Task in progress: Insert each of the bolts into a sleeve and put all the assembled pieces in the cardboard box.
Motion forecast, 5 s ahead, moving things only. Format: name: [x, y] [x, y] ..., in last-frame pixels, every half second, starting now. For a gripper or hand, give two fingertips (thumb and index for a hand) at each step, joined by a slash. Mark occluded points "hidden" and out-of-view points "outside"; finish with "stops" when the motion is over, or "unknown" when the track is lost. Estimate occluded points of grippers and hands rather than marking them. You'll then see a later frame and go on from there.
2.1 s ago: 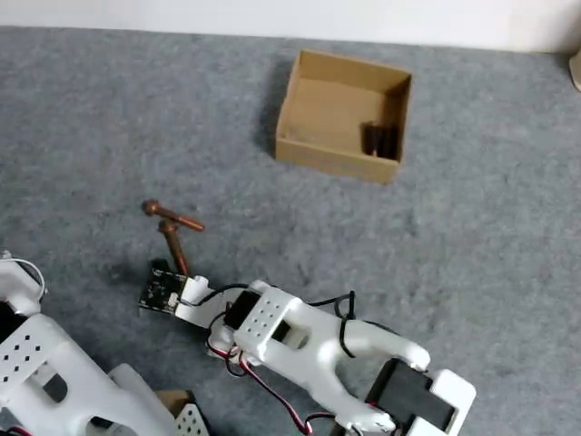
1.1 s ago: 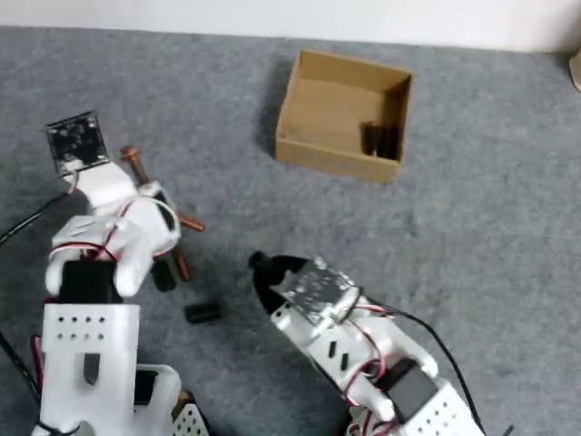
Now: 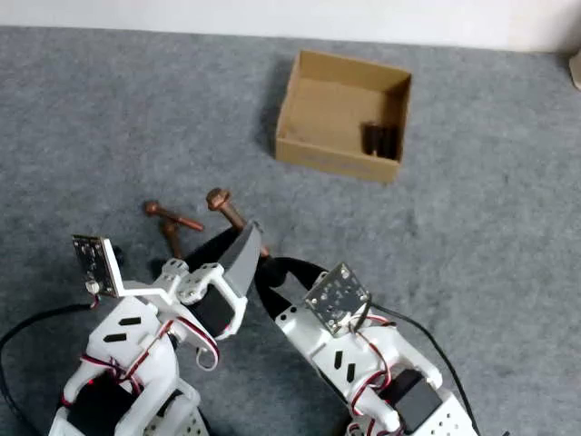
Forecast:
copper bolt: [239, 223] [242, 227] [252, 242] [262, 253] [272, 266] [276, 269] [303, 260] hidden hidden hidden hidden
black sleeve: [272, 271] [273, 272] [276, 272] [277, 271] [274, 268] [276, 267] [299, 253] hidden hidden hidden hidden
left gripper: [238, 228]/[254, 223] [241, 231]/[257, 226] [250, 244]/[265, 240] [257, 250]/[283, 253] [250, 252]/[315, 272] [206, 225]/[245, 237] [165, 209]/[179, 216] [154, 206]/[164, 211] stops
right gripper: [257, 273]/[277, 258] [258, 275]/[279, 259] [261, 275]/[281, 258] [264, 275]/[284, 258] [262, 274]/[282, 258] [262, 273]/[282, 257] [285, 254]/[306, 242] [316, 209]/[335, 202] [341, 155]/[358, 151] [354, 129]/[374, 125] [341, 137]/[372, 129]
human hand: outside outside outside outside outside outside outside outside outside [403, 426]/[435, 404] [368, 427]/[425, 421]

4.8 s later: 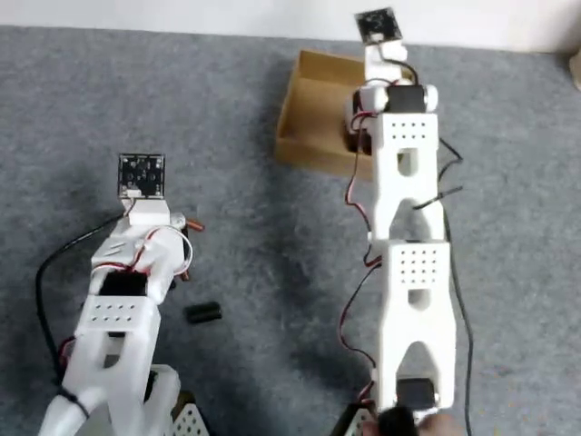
left gripper: [156, 209]/[167, 211] [156, 209]/[167, 211] [152, 206]/[163, 208] [118, 208]/[129, 212] [64, 214]/[74, 220] [11, 219]/[20, 227] [0, 223]/[9, 233] [0, 224]/[9, 233] [0, 224]/[9, 233] [2, 224]/[11, 233] [24, 221]/[36, 228]
right gripper: [352, 138]/[378, 132] [325, 136]/[363, 125] [339, 93]/[376, 88] [314, 125]/[351, 109] [263, 207]/[299, 170] [212, 288]/[248, 231] [194, 315]/[231, 252] [190, 321]/[213, 270] [194, 320]/[205, 296] [197, 320]/[205, 303] [215, 308]/[225, 293]

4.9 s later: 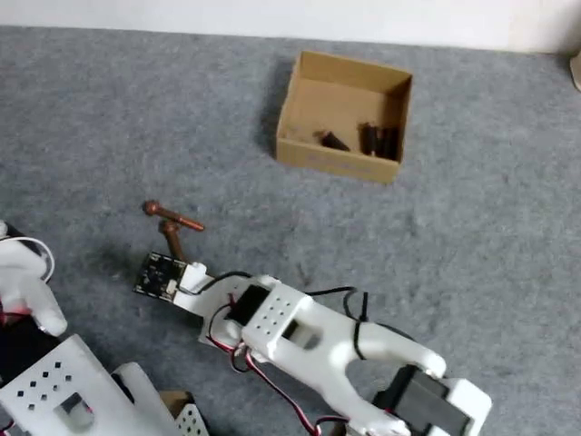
copper bolt: [175, 249] [175, 249] [175, 249] [175, 249] [175, 249] [175, 249] [175, 249] [176, 256] [174, 246] [186, 215] [222, 209]
left gripper: [5, 223]/[15, 232] [102, 211]/[122, 213] [122, 215]/[149, 212] [141, 220]/[173, 213] [154, 230]/[184, 223] [159, 238]/[189, 231] [161, 246]/[193, 238] [166, 246]/[187, 241] [167, 235]/[182, 233] [182, 209]/[198, 206] [222, 206]/[239, 200]
right gripper: [205, 318]/[215, 302] [253, 271]/[267, 257] [278, 271]/[293, 258] [299, 269]/[315, 257] [306, 263]/[322, 250] [307, 262]/[323, 249] [305, 262]/[321, 249] [305, 262]/[321, 249] [305, 263]/[322, 250] [303, 265]/[321, 253] [299, 266]/[319, 254]

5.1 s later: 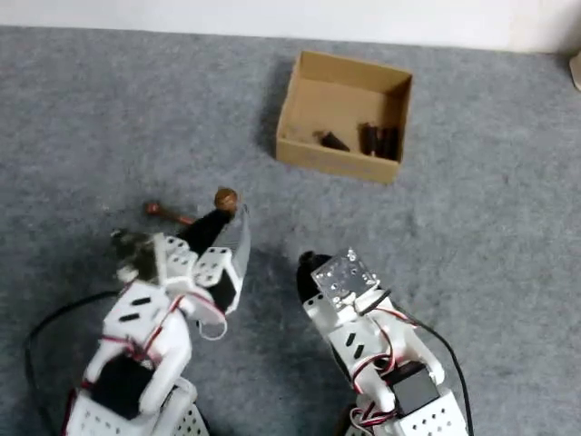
copper bolt: [229, 213] [244, 213] [289, 237] [292, 241] [302, 259] [306, 273] stops
left gripper: [228, 212]/[245, 205] [235, 209]/[251, 201] [277, 228]/[293, 223] [279, 232]/[295, 227] [291, 251]/[306, 248] [295, 262]/[311, 257] [287, 265]/[330, 268] [274, 255]/[322, 256] [260, 243]/[307, 238] [236, 228]/[281, 217] [217, 216]/[258, 198]

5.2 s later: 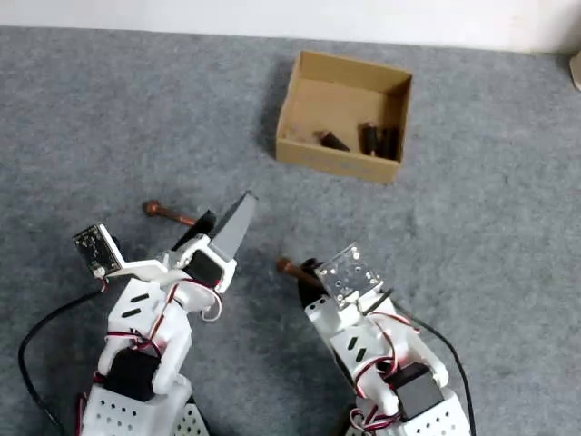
copper bolt: [305, 277] [310, 263] [311, 265] [316, 268] [319, 271] [318, 280] [317, 295] stops
black sleeve: [314, 269] [316, 254] [316, 254] [317, 253] [317, 253] [315, 251] [311, 238] [311, 225] [311, 225] [311, 225] hidden
left gripper: [212, 213]/[251, 193] [241, 229]/[286, 220] [272, 248]/[322, 253] [284, 261]/[318, 265] [277, 257]/[287, 252] [268, 247]/[279, 245] [251, 231]/[263, 231] [227, 220]/[238, 217] [182, 204]/[192, 197] stops
right gripper: [300, 275]/[320, 262] [301, 260]/[323, 248] [301, 260]/[323, 248] [301, 260]/[323, 247] [301, 260]/[323, 247] [304, 257]/[336, 239] [308, 253]/[357, 228] [306, 248]/[358, 225] [302, 234]/[350, 218] [298, 233]/[343, 220] [294, 234]/[338, 223]

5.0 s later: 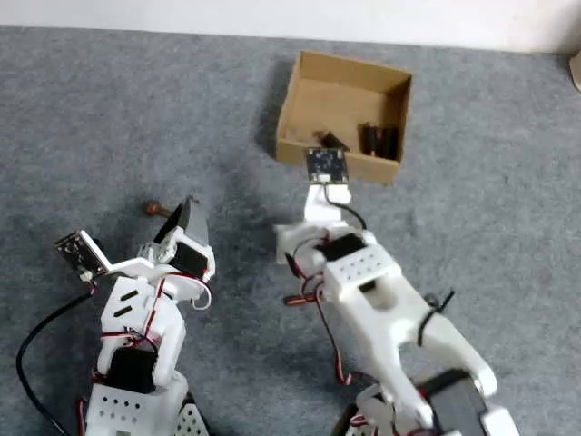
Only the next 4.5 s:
black sleeve: hidden hidden hidden hidden hidden hidden [407, 254] [427, 259] [434, 264] [438, 265]
left gripper: [182, 204]/[192, 197] [186, 213]/[196, 206] [188, 214]/[197, 207] [192, 215]/[202, 209] [212, 218]/[229, 220] [254, 246]/[271, 246] [289, 275]/[304, 266] [313, 304]/[325, 277] stops
right gripper: [294, 234]/[338, 223] [296, 228]/[330, 222] [306, 224]/[327, 221] [327, 220]/[346, 217] [347, 227]/[366, 223] [373, 238]/[393, 236] [396, 246]/[417, 246] [415, 250]/[437, 252] [421, 255]/[443, 258] [425, 256]/[447, 258]

